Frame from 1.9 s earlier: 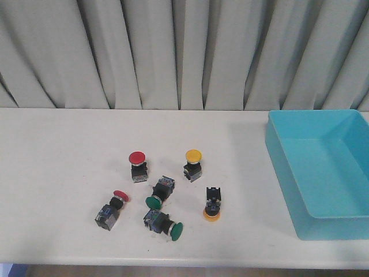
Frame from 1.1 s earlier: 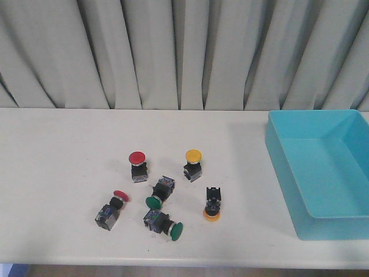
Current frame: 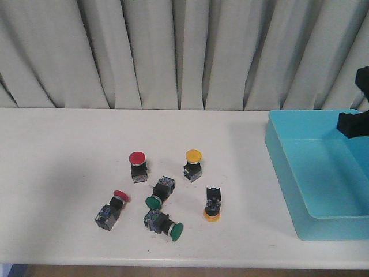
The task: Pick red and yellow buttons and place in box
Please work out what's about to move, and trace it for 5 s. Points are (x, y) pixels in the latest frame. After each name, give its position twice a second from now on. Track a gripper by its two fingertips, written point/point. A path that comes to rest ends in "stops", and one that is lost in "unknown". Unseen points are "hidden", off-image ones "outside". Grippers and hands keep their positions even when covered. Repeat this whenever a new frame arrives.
red push button: (138, 167) (138, 167) (138, 167) (138, 167) (138, 167) (138, 167) (138, 167) (153, 126) (187, 115) (213, 126) (216, 123)
robot's left gripper: outside (24, 66)/(55, 76) (52, 75)/(84, 81) (119, 105)/(144, 112) (127, 145)/(149, 151) (126, 157)/(148, 162) (133, 162)/(146, 165) (133, 133)/(146, 136) (179, 104)/(193, 102) (212, 113)/(227, 112) (213, 114)/(228, 112)
robot's right gripper: (364, 77)/(364, 77) (302, 108)/(336, 101) (296, 125)/(330, 118) (296, 131)/(329, 123) (295, 138)/(327, 131) (295, 138)/(327, 132) (294, 139)/(327, 132) (291, 135)/(322, 123) (213, 160)/(233, 130) (212, 154)/(232, 125) (212, 142)/(227, 125)

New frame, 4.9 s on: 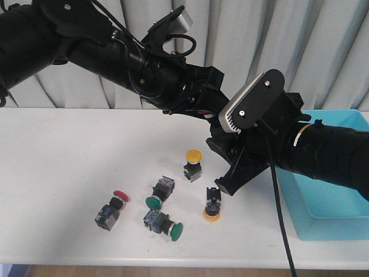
red push button: (214, 123) (220, 119) (262, 106) (320, 110) (317, 151) (311, 174) stops
robot's left gripper: (213, 114)/(228, 112) (214, 114)/(229, 113) (210, 120)/(230, 120) (154, 90)/(172, 103) (111, 68)/(129, 79) (110, 68)/(129, 78) (116, 66)/(135, 76) (160, 75)/(185, 89) (192, 116)/(213, 131) (190, 126)/(212, 139) (190, 143)/(211, 155)
robot's right gripper: (212, 142)/(227, 125) (212, 142)/(227, 125) (241, 127)/(258, 114) (318, 117)/(338, 116) (305, 172)/(321, 172) (301, 181)/(317, 181) (305, 159)/(327, 159) (337, 100)/(366, 99) (332, 91)/(364, 85) (329, 100)/(360, 94) (328, 99)/(359, 94)

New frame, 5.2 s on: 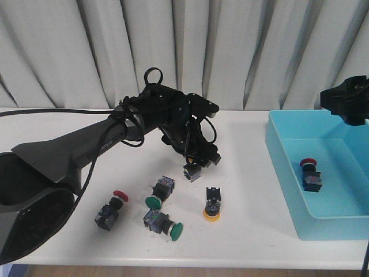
yellow push button: (193, 166) (193, 166) (193, 166) (194, 150) (186, 97) (183, 73) (193, 81) (198, 90) (204, 96) (204, 96) (212, 94)
robot's left gripper: (188, 150)/(208, 162) (187, 153)/(206, 165) (191, 157)/(202, 164) (192, 141)/(204, 148) (178, 76)/(194, 83) (169, 53)/(188, 57) (183, 63)/(201, 65) (185, 74)/(204, 76) (193, 80)/(212, 80) (194, 79)/(212, 81) (190, 84)/(214, 89)
robot's right gripper: (327, 99)/(358, 94) (327, 99)/(358, 94) (326, 99)/(358, 94) (294, 111)/(321, 99) (244, 133)/(265, 114) (223, 111)/(243, 97) (199, 121)/(217, 102) (196, 121)/(218, 98) (202, 106)/(218, 93) (202, 106)/(217, 93) (211, 103)/(227, 92)

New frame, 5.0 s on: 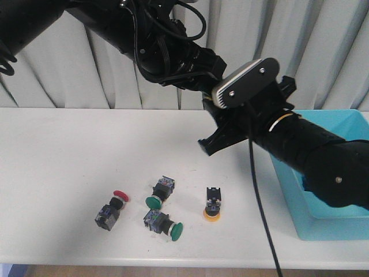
yellow push button: (212, 94) (316, 68) (360, 98) (343, 150) (336, 170) stops
robot's left gripper: (190, 84)/(214, 90) (165, 69)/(186, 78) (136, 55)/(136, 55) (134, 57)/(134, 57) (133, 58)/(133, 58) (134, 57)/(134, 57) (133, 50)/(133, 50) (130, 44)/(130, 44) (129, 46)/(129, 46) (59, 31)/(59, 31) outside
robot's right gripper: (212, 103)/(227, 91) (307, 83)/(326, 80) (345, 116)/(362, 116) (334, 166)/(348, 168) (329, 179)/(346, 181) (333, 123)/(358, 126) outside outside outside stops

